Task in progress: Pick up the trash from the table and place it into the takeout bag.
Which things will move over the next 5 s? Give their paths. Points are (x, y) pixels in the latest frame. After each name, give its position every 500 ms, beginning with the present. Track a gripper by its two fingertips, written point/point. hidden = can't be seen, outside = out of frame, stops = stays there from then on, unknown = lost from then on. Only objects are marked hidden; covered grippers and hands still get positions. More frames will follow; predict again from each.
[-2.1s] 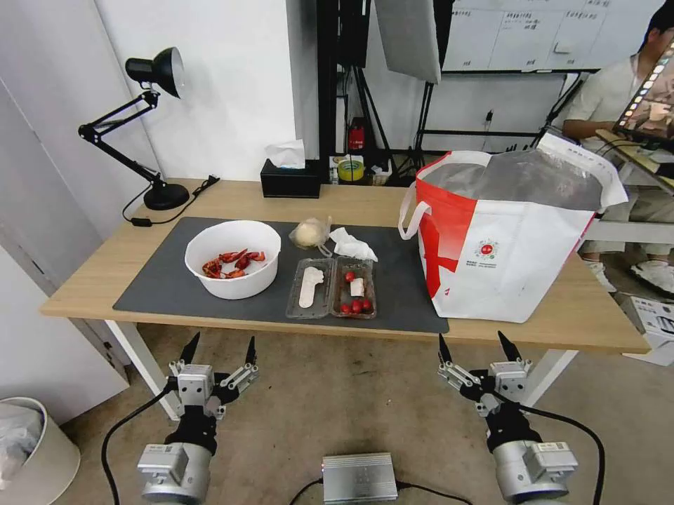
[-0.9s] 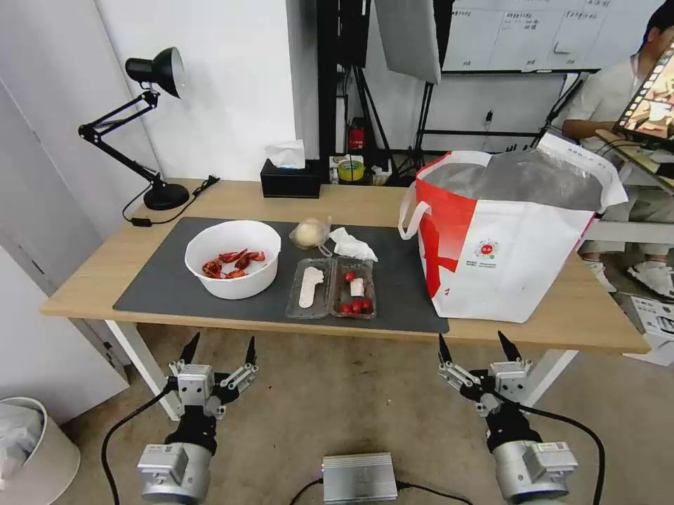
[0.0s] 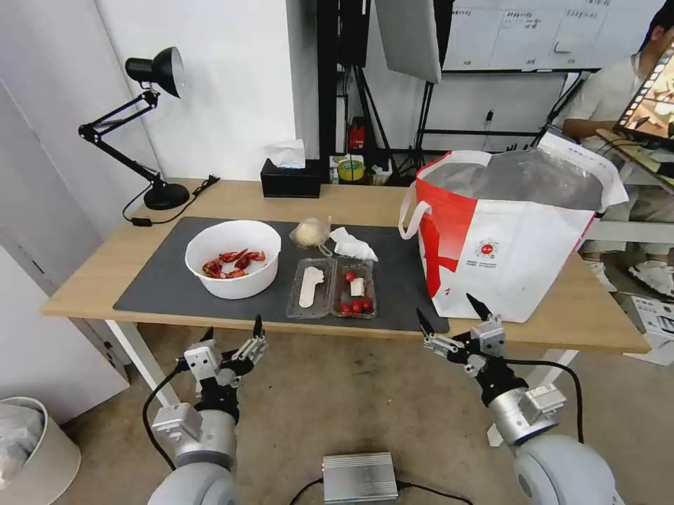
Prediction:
robot's left gripper: (210, 330)/(259, 316) (220, 330)/(265, 313) (266, 350)/(294, 321) (283, 345)/(302, 311) (296, 336)/(312, 301) (308, 332)/(325, 297) (306, 326)/(322, 292) (308, 321)/(323, 287) (312, 322)/(328, 287) (309, 316)/(323, 281) (304, 307)/(317, 272)
robot's right gripper: (467, 296)/(418, 311) (461, 295)/(412, 311) (453, 296)/(404, 316) (446, 299)/(398, 322) (456, 298)/(407, 319) (465, 297)/(415, 316) (468, 298)/(418, 316) (469, 299)/(419, 317) (470, 301)/(420, 318) (468, 303)/(419, 320) (462, 306)/(413, 322)

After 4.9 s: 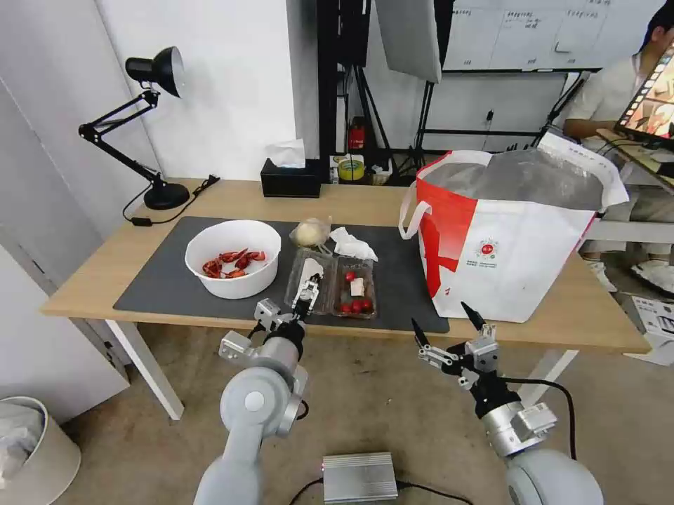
clear plastic clamshell box with food scraps: (332, 285) (334, 283) (339, 283) (348, 283) (354, 285) stops
robot's left gripper: (305, 308)/(318, 273) (307, 300)/(319, 265) (310, 295)/(322, 260) (323, 290)/(336, 256) (346, 287)/(363, 254) (344, 273)/(372, 255) (347, 272)/(361, 274) (356, 281)/(357, 281) (353, 289)/(354, 289) stops
robot's right gripper: (463, 306)/(414, 322) (462, 306)/(413, 322) (465, 305)/(415, 320) (472, 306)/(421, 321) (485, 305)/(433, 318) (498, 301)/(444, 315) (500, 296)/(452, 299) (477, 291)/(441, 281) (449, 290)/(423, 270) (429, 285)/(404, 264) (409, 281)/(385, 260)

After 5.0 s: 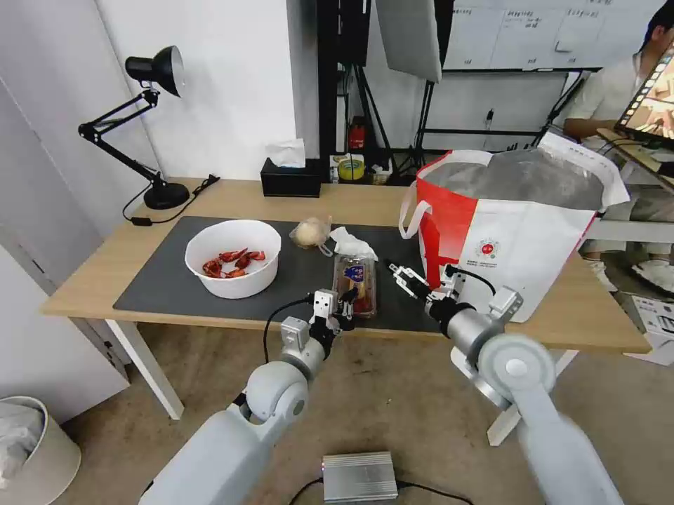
robot's left gripper: (356, 289)/(356, 289) (355, 290)/(356, 290) (356, 291)/(357, 291) (357, 291)/(358, 291) (357, 294)/(357, 294) (355, 292)/(356, 292) (357, 293)/(357, 293) (358, 296)/(359, 296) (344, 289)/(345, 289) (324, 288)/(324, 289) (316, 292)/(316, 292)
robot's right gripper: (409, 281)/(385, 260) (397, 275)/(371, 253) (389, 278)/(363, 256) (379, 281)/(353, 260) (372, 277)/(346, 255) (366, 279)/(340, 257) (364, 282)/(342, 263) (358, 282)/(354, 278) (354, 277)/(354, 277) (352, 270)/(352, 270) (356, 267)/(355, 267)

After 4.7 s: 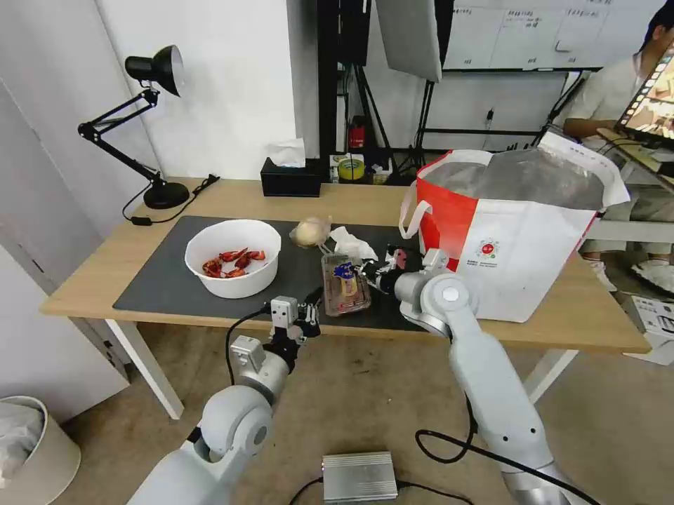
clear plastic clamshell box with food scraps: (344, 283) (353, 274) (387, 230) (427, 177) (468, 152) (509, 145) (515, 157) (513, 166) hidden hidden hidden
robot's left gripper: (321, 288)/(321, 288) (308, 296)/(318, 296) (285, 296)/(319, 298) (275, 298)/(319, 299) (279, 302)/(323, 303) (283, 304)/(328, 305) (286, 305)/(331, 306) (286, 304)/(331, 306) (284, 302)/(329, 304) (280, 302)/(325, 302) (264, 295)/(310, 296)
robot's right gripper: (352, 269)/(352, 269) (359, 264)/(359, 264) (371, 218)/(371, 217) (428, 153)/(427, 153) (509, 112)/(509, 111) (537, 118)/(536, 118) (533, 140)/(533, 140) (536, 150)/(529, 146) (545, 157)/(518, 139) (535, 142)/(502, 119) (478, 183)/(435, 187)

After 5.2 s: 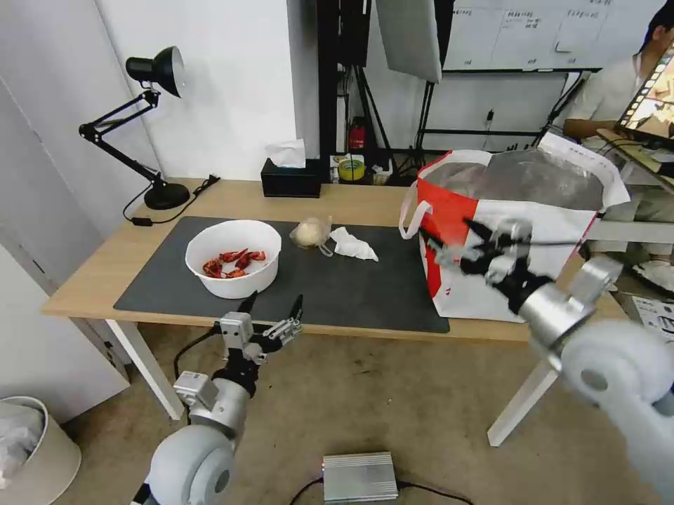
robot's left gripper: (254, 295)/(301, 297) (233, 304)/(280, 308) (230, 309)/(277, 313) (232, 314)/(279, 320) (231, 314)/(278, 319) (230, 314)/(277, 319) (230, 317)/(278, 321) (225, 323)/(274, 325) (225, 322)/(274, 324) (228, 322)/(277, 324) (232, 322)/(280, 325)
robot's right gripper: (462, 225)/(420, 235) (449, 271)/(411, 285) (456, 289)/(419, 303) (456, 296)/(419, 309) (442, 294)/(407, 308) (425, 289)/(390, 302) (379, 243)/(342, 252) (370, 221)/(333, 229) (370, 225)/(334, 232) (360, 230)/(326, 235) (362, 233)/(328, 239)

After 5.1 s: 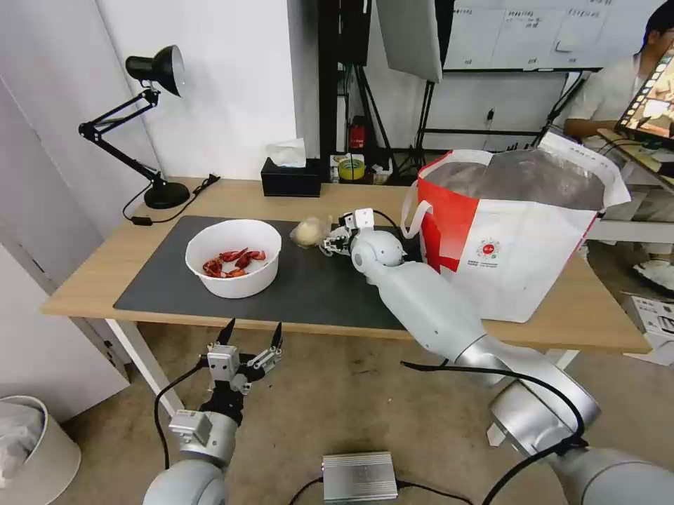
crumpled white tissue: (351, 244) (352, 242) (354, 240) (356, 238) (344, 246) (383, 220) (443, 168) (502, 140) (507, 166) (500, 175) (496, 176)
robot's left gripper: (233, 322)/(281, 325) (233, 322)/(281, 325) (235, 320)/(284, 323) (236, 320)/(284, 323) (235, 321)/(284, 323) (235, 322)/(285, 324) (245, 324)/(294, 328) stops
robot's right gripper: (363, 235)/(329, 240) (357, 240)/(332, 243) (354, 240)/(350, 240) (353, 236)/(353, 236) (342, 247)/(342, 247) (377, 227)/(377, 227) (449, 167)/(449, 167) (505, 140)/(505, 140) (508, 166)/(508, 166) (507, 177)/(502, 177) (520, 180)/(489, 176)

